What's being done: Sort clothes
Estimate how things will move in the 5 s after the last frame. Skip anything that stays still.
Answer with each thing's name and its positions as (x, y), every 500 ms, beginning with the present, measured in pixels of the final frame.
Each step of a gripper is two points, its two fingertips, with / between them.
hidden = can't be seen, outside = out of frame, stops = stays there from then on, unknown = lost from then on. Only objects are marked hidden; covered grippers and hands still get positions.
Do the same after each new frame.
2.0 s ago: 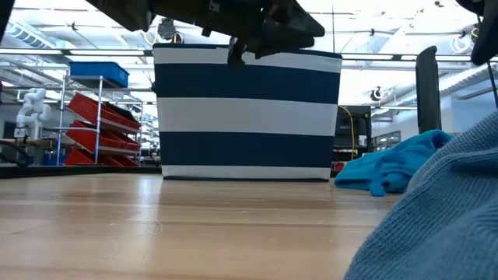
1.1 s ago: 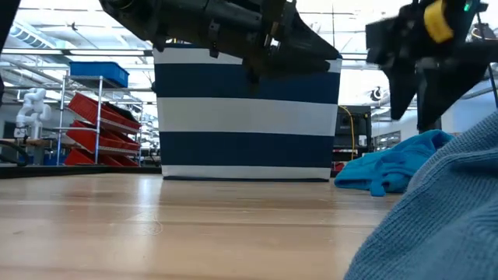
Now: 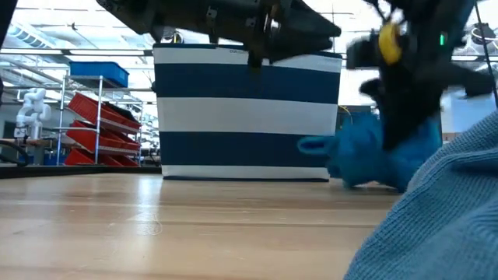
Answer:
turquoise cloth: (377, 152) (323, 60) (272, 12) (261, 30) (260, 49) hidden hidden hidden hidden hidden hidden
robot's left gripper: (334, 31)/(341, 19) outside outside outside outside outside outside outside outside outside outside
robot's right gripper: (380, 148)/(380, 148) outside outside (260, 17)/(260, 17) (262, 50)/(262, 50) (273, 61)/(275, 63) (271, 59)/(279, 65) (294, 10)/(300, 24) outside outside outside

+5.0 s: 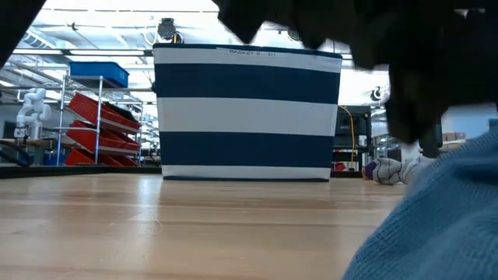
blue knit socks: (440, 219) (380, 205) (273, 171) (243, 172) (243, 172) (243, 172) (243, 172) (238, 172) stops
maroon cloth: hidden hidden (422, 175) (406, 175) (406, 175) (406, 175) (395, 175) (360, 173) (342, 170) (342, 170) (336, 169)
coral pink socks: hidden (409, 194) (262, 174) (247, 173) (247, 173) (247, 173) (247, 173) (243, 173) stops
white cloth: hidden hidden hidden hidden hidden hidden (492, 205) (464, 193) (445, 185) (445, 185) (437, 187)
robot's left gripper: outside (436, 204)/(456, 201) (260, 141)/(261, 144) outside outside outside outside (396, 170)/(410, 177) (432, 24)/(451, 20) outside (456, 164)/(475, 167)

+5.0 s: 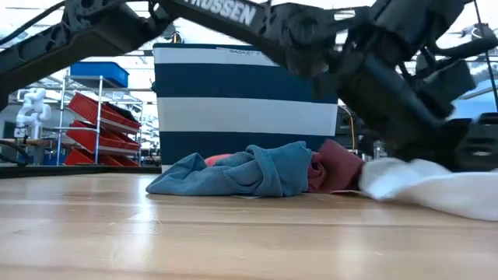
maroon cloth: (336, 169) (334, 169) (333, 169) (331, 169) (331, 169) (331, 169) (331, 169) (331, 169) (332, 169) (318, 131) (294, 70)
gray cloth: hidden hidden hidden (461, 167) (461, 167) (461, 167) (461, 167) (461, 167) (467, 167) (472, 167) (472, 167)
robot's left gripper: (456, 164)/(475, 167) (381, 64)/(391, 67) (266, 1)/(269, 7) outside outside (283, 85)/(295, 75) (295, 121)/(310, 122) (277, 149)/(289, 152) (302, 159)/(315, 164) (291, 93)/(291, 93) outside
robot's right gripper: outside outside outside outside outside (333, 13)/(323, 31) (346, 40)/(336, 53) (344, 24)/(333, 36) (367, 18)/(353, 30) (393, 26)/(387, 38) outside

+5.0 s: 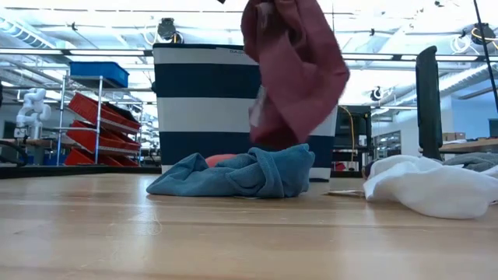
maroon cloth: (294, 70) (303, 79) (312, 88) (321, 97) (296, 72) (271, 47) (251, 27) hidden hidden hidden hidden
robot's left gripper: outside outside outside (229, 31)/(237, 30) (172, 55)/(175, 58) (180, 51)/(179, 43) (187, 57)/(187, 49) (188, 55)/(188, 47) (189, 55)/(188, 48) (189, 55)/(188, 48) (194, 48)/(195, 39)
robot's right gripper: outside outside outside outside outside outside outside (232, 58)/(232, 58) (230, 65)/(232, 66) (233, 58)/(240, 64) (260, 4)/(267, 16)

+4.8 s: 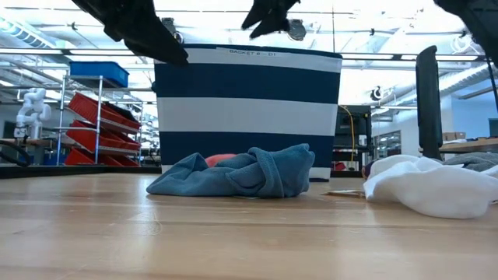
blue knit socks: (237, 173) (237, 173) (237, 173) (237, 173) (237, 173) (237, 173) (237, 173) (237, 173) (237, 173) (242, 174) (249, 175)
robot's left gripper: (189, 54)/(189, 48) (202, 37)/(204, 26) (210, 33)/(215, 20) (213, 26)/(217, 9) (211, 22)/(214, 2) (210, 25)/(214, 4) (218, 87)/(224, 78) (213, 128)/(212, 125) (209, 145)/(207, 144) (204, 157)/(199, 154) (215, 187)/(213, 190)
robot's right gripper: (245, 27)/(252, 35) outside/(292, 1) outside outside outside outside (353, 38)/(343, 58) (356, 44)/(346, 63) stops

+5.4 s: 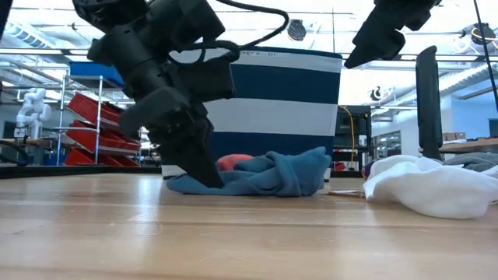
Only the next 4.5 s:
blue knit socks: (255, 175) (261, 140) (267, 110) (269, 107) (269, 117) (286, 72) (286, 9) hidden (269, 14) hidden
coral pink socks: (254, 173) (259, 175) stops
robot's left gripper: (216, 178)/(215, 178) (260, 42)/(260, 41) (275, 15)/(275, 14) (280, 3)/(280, 2) (259, 43)/(259, 41) (242, 70)/(243, 63) (241, 67)/(242, 59) (243, 65)/(244, 56) (226, 18)/(229, 6) (217, 9)/outside
robot's right gripper: (356, 44)/(347, 64) outside/(332, 12) (307, 3)/(295, 38) (281, 41)/(271, 70) (271, 99)/(269, 105) (284, 38)/(283, 39) outside outside (267, 14)/(267, 15) (242, 64)/(242, 64)

